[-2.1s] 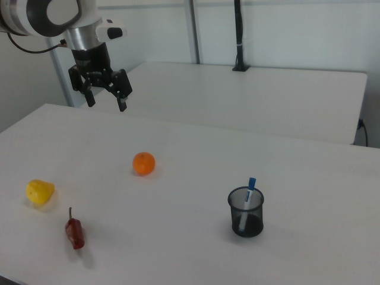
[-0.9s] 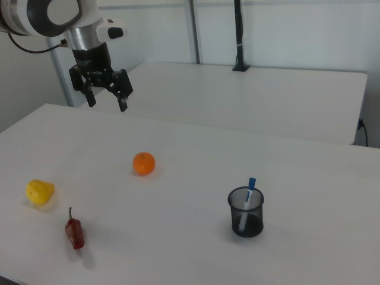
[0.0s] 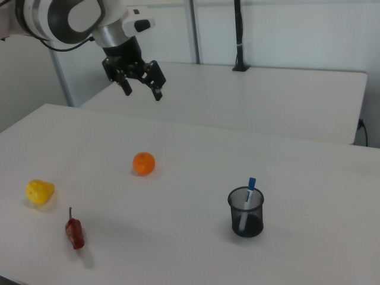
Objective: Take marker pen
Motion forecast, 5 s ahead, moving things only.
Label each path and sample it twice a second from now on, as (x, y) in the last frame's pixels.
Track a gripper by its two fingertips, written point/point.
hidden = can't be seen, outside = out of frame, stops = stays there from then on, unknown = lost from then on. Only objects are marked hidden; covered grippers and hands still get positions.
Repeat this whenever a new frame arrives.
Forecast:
blue and white marker pen: (247, 205) (247, 205) (247, 205) (247, 205) (247, 205) (247, 206) (248, 206) (250, 196) (252, 186) (254, 177) (208, 146)
black mesh pen holder: (246, 212) (246, 212) (246, 212) (246, 212) (246, 212) (246, 212) (246, 212) (249, 212) (253, 213) (256, 213) (256, 213)
gripper: (159, 98)/(131, 94) (197, 108)/(170, 102) (234, 137)/(210, 133) (247, 156)/(227, 155) (255, 169)/(240, 168) (264, 182)/(249, 181) (261, 186)/(251, 186) (258, 187)/(253, 187) (259, 181)/(253, 180) (256, 156)/(251, 156) (220, 125)/(215, 125)

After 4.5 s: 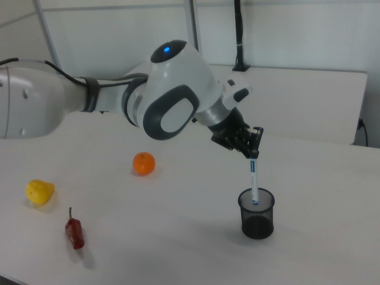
blue and white marker pen: (254, 176) (207, 146) (155, 125) (111, 128) (90, 149) (82, 172) (81, 175) (83, 177) (85, 179) stops
gripper: (256, 155)/(251, 155) (219, 124)/(214, 124) (156, 102)/(151, 102) (114, 109)/(110, 108) (97, 135)/(94, 133) (92, 158)/(89, 157) (92, 160)/(88, 159) (96, 164)/(93, 163) (97, 169)/(93, 168) (102, 171)/(88, 167) (106, 165)/(86, 159)

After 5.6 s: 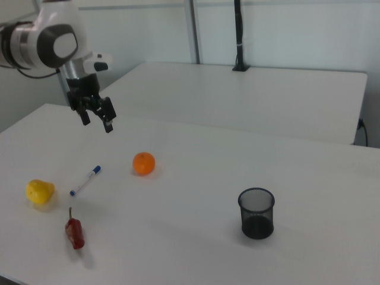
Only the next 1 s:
gripper: (109, 131)/(89, 124) (108, 119)/(88, 111) (120, 118)/(94, 111)

